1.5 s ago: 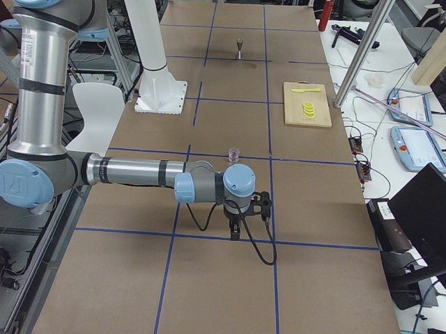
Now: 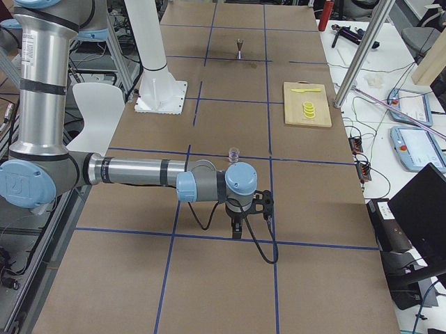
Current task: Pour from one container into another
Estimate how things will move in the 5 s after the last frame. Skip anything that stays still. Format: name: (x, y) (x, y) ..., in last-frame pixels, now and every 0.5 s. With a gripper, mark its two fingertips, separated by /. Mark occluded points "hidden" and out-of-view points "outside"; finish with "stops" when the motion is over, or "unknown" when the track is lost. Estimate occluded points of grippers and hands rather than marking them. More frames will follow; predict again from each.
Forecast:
robot's left gripper: outside/(248, 3) (252, 2)/(250, 6) (252, 17)/(251, 20) (254, 24)/(253, 27) (248, 25)/(245, 30) (244, 29)/(241, 36) (238, 33)/(237, 39) (237, 36)/(236, 41) (237, 41)/(237, 47) (237, 46)/(236, 53) (237, 48)/(237, 56)
robot's right gripper: (236, 210)/(236, 234) (238, 216)/(240, 240) stops

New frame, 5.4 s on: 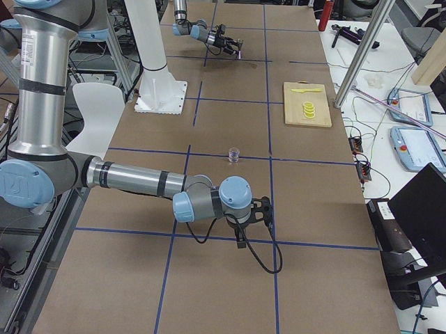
steel jigger: (240, 49) (240, 49) (240, 49) (240, 49) (240, 47) (241, 46) (241, 45) (241, 49) (241, 54) (242, 63) (242, 69)
robot's left gripper: (239, 49)/(239, 56) (242, 49)/(242, 56) (243, 50)/(243, 57) (244, 52)/(243, 56) (243, 53)/(243, 56) (243, 54)/(243, 56) (246, 49)/(245, 51) (246, 50)/(246, 51) (246, 58)/(245, 60) (246, 70)/(245, 72) (247, 79)/(245, 81)
robot's right gripper: (239, 218)/(241, 242) (239, 217)/(242, 241) (239, 217)/(242, 241) (239, 217)/(242, 241) (239, 217)/(242, 241) (239, 217)/(242, 241) (239, 216)/(242, 240) (240, 215)/(244, 239) (243, 206)/(247, 230) (243, 185)/(250, 206) (243, 158)/(251, 177)

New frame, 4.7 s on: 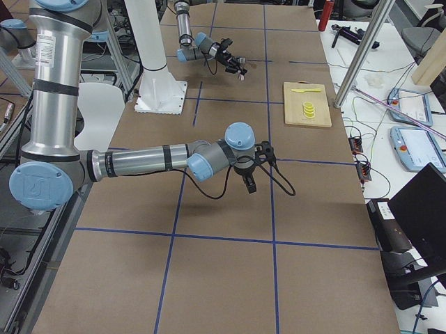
robot's right gripper: (243, 172)/(250, 191) (242, 144)/(248, 162) (231, 133)/(235, 150) (222, 135)/(225, 150) (222, 142)/(222, 157) (224, 145)/(223, 160) (225, 144)/(225, 159) (227, 146)/(227, 160) (232, 146)/(232, 160) stops

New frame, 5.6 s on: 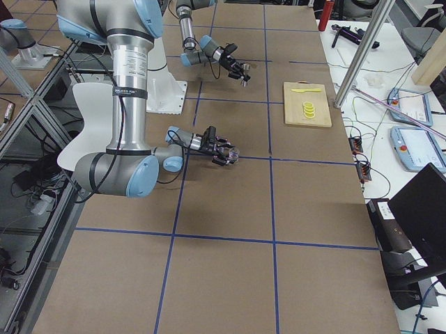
steel jigger: (245, 75) (245, 75) (245, 75) (245, 75) (245, 75) (244, 74) (243, 74) (239, 75) (236, 77) stops
small clear glass cup: (234, 155) (234, 155) (234, 155) (234, 154) (234, 153) (236, 134) (237, 110) (236, 89) (234, 78) (232, 72) (231, 68)
robot's left gripper: (250, 82)/(248, 84) (250, 82)/(248, 84) (250, 82)/(248, 84) (250, 82)/(248, 84) (250, 81)/(248, 83) (250, 82)/(248, 84) (247, 81)/(245, 83) (242, 85)/(239, 86) (240, 87)/(237, 89) (237, 88)/(234, 90) (236, 89)/(233, 90)
robot's right gripper: (235, 149)/(234, 162) (235, 149)/(234, 163) (236, 150)/(235, 163) (237, 153)/(237, 162) (237, 151)/(237, 158) (239, 126)/(240, 133) (240, 100)/(242, 107) (239, 86)/(242, 92) (235, 79)/(238, 85) (233, 71)/(236, 76) (233, 67)/(236, 71)

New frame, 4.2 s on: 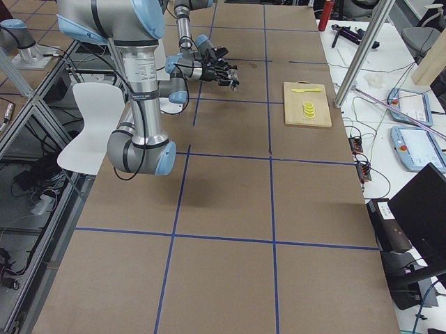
small clear glass cup: (233, 74) (232, 70) (231, 67) (231, 65) (231, 65) (232, 65) (233, 65) stops
robot's right gripper: (234, 77)/(237, 83) (233, 70)/(236, 75) (232, 66)/(235, 71) (232, 67)/(235, 70) (231, 69)/(235, 70) (232, 71)/(236, 71) (233, 71)/(237, 71) (234, 70)/(238, 69) (234, 69)/(238, 68) (235, 71)/(239, 69) (235, 73)/(239, 70)

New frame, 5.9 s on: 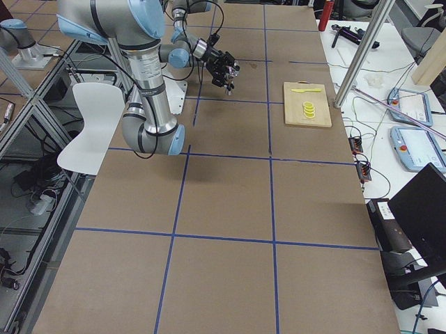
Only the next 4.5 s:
steel jigger: (229, 82) (230, 82) (230, 83) (230, 82) (231, 82) (231, 81) (233, 73) (237, 62) (239, 50) (238, 37)
small clear glass cup: (235, 69) (235, 69) (235, 69) (235, 69) (235, 68) (235, 68) (234, 81) (232, 101) (231, 117) (231, 120)
robot's left gripper: (234, 91)/(231, 93) (234, 91)/(231, 93) (234, 92)/(231, 94) (234, 92)/(231, 94) (234, 92)/(231, 94) (235, 91)/(232, 93) (237, 82)/(235, 84) (241, 71)/(239, 73) (243, 58)/(241, 59) (241, 40)/(239, 42)
robot's right gripper: (234, 75)/(239, 71) (234, 76)/(239, 70) (234, 76)/(239, 70) (235, 76)/(240, 70) (235, 75)/(240, 69) (236, 74)/(240, 71) (236, 77)/(239, 78) (234, 95)/(237, 100) (233, 117)/(236, 123) (233, 120)/(236, 127)

